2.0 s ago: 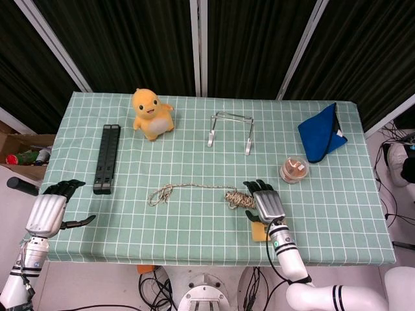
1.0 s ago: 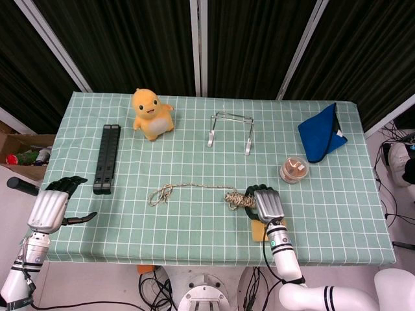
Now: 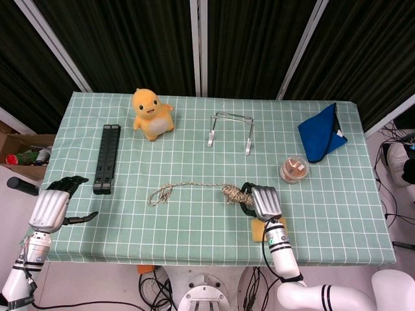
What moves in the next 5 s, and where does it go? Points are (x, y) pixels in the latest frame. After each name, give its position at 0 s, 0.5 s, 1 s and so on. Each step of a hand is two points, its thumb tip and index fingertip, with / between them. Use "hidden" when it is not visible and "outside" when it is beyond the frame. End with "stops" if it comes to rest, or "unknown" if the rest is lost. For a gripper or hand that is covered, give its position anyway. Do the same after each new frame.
beige braided rope bundle: (228, 192) (230, 172) (249, 157) (250, 155) (251, 153) (251, 153) (251, 154) (251, 154) (253, 154) (255, 154) (257, 153)
left robot hand: (98, 213)/(88, 179) (111, 210)/(102, 176) (142, 205)/(145, 173) (168, 209)/(171, 188) (182, 210)/(187, 194) (186, 204)/(192, 189) (191, 201)/(193, 186) (190, 198)/(193, 184) (187, 193)/(190, 183) (176, 194)/(177, 185) (148, 184)/(147, 177)
right robot hand: (241, 203)/(243, 191) (238, 181)/(241, 166) (255, 165)/(261, 149) (255, 162)/(261, 146) (255, 160)/(261, 145) (255, 160)/(262, 145) (255, 160)/(261, 145) (255, 161)/(262, 146) (257, 161)/(263, 146) (259, 160)/(265, 145) (261, 160)/(268, 145)

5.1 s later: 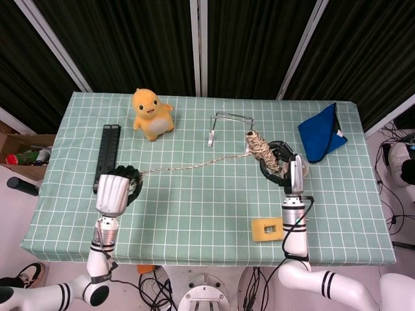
beige braided rope bundle: (257, 152) (267, 152) (263, 148) (230, 146) (184, 157) (184, 173) (200, 180) (233, 172) (256, 159) (269, 145) (243, 138)
left robot hand: (141, 181)/(141, 174) (121, 170)/(119, 166) (118, 166)/(115, 163) (153, 161)/(148, 159) (199, 154)/(194, 150) (216, 104)/(210, 101) (166, 94)/(160, 92) (137, 116)/(133, 114) (130, 136)/(126, 134) (138, 164)/(134, 162) (163, 182)/(158, 179)
right robot hand: (262, 160)/(268, 145) (273, 158)/(279, 144) (269, 154)/(276, 141) (235, 153)/(239, 134) (191, 168)/(191, 141) (178, 179)/(176, 163) (204, 190)/(202, 171) (240, 186)/(241, 165) (261, 170)/(265, 151) (272, 155)/(279, 136) (246, 145)/(251, 128)

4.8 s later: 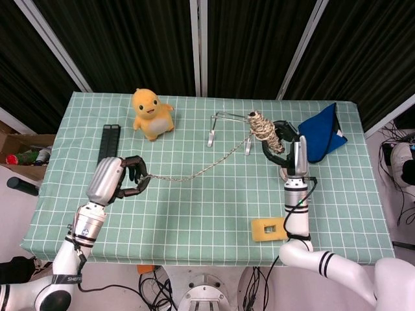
beige braided rope bundle: (261, 134) (216, 143) (193, 173) (197, 190) (231, 182) (267, 161) (237, 143) (196, 149) (182, 176) (185, 194) (203, 191)
left robot hand: (149, 178)/(145, 175) (183, 190)/(178, 186) (221, 160)/(216, 156) (206, 110)/(201, 107) (161, 109)/(157, 106) (152, 138)/(148, 135) (172, 172)/(167, 168) (215, 182)/(211, 178) (242, 165)/(237, 161) (230, 127)/(226, 123) (196, 120)/(192, 118)
right robot hand: (265, 141)/(272, 125) (219, 150)/(221, 133) (195, 180)/(193, 160) (201, 202)/(197, 180) (239, 200)/(239, 173) (269, 174)/(276, 153) (240, 152)/(245, 134) (200, 161)/(197, 139) (192, 188)/(189, 168) (192, 206)/(185, 184) (209, 205)/(208, 180)

